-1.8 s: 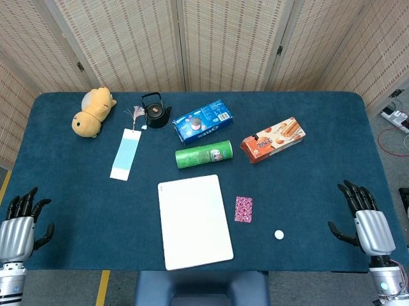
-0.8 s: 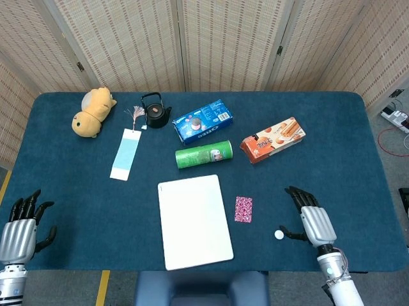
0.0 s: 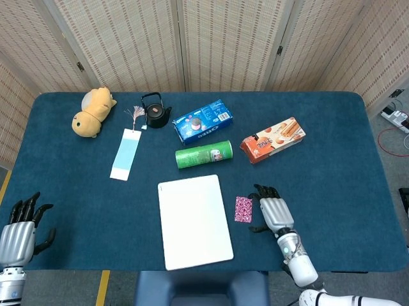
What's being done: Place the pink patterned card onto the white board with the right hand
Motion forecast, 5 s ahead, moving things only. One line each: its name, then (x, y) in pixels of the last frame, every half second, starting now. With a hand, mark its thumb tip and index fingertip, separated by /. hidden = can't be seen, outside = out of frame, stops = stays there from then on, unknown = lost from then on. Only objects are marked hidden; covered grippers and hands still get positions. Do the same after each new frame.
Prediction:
pink patterned card: (243, 209) (243, 209) (243, 209) (243, 209) (243, 209) (243, 209) (244, 210) (242, 210) (219, 207) (199, 215) (199, 215)
left robot hand: (54, 229)/(53, 205) (53, 229)/(52, 207) (51, 230)/(50, 207) (49, 231)/(48, 207) (49, 231)/(47, 208) (48, 231)/(47, 208) (49, 231)/(47, 208) (47, 231)/(46, 208) (45, 232)/(43, 209) (44, 233)/(42, 210) (49, 231)/(47, 208)
right robot hand: (249, 228)/(249, 197) (247, 225)/(247, 194) (246, 224)/(245, 195) (244, 223)/(244, 195) (243, 223)/(243, 195) (243, 223)/(243, 195) (244, 224)/(244, 196) (242, 223)/(242, 196) (221, 221)/(217, 193) (206, 227)/(196, 189) (231, 233)/(221, 202)

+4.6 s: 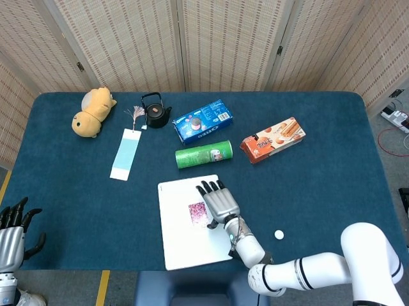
small white round magnet: (279, 235) hidden (279, 235) (279, 235) (279, 234) (279, 235) (278, 234) (256, 223) (221, 219) (203, 217) (202, 215)
left robot hand: (44, 233)/(42, 210) (50, 231)/(48, 207) (55, 230)/(54, 206) (56, 230)/(55, 206) (56, 230)/(54, 207) (56, 230)/(55, 207) (55, 231)/(54, 207) (57, 229)/(55, 206) (53, 231)/(52, 207) (51, 232)/(50, 209) (49, 232)/(48, 208)
right robot hand: (208, 226)/(197, 187) (237, 234)/(228, 206) (267, 241)/(260, 221) (278, 242)/(273, 225) (280, 241)/(276, 228) (281, 240)/(277, 229) (279, 240)/(276, 228) (258, 229)/(254, 217) (223, 225)/(218, 213) (206, 222)/(201, 210) (208, 216)/(198, 197)

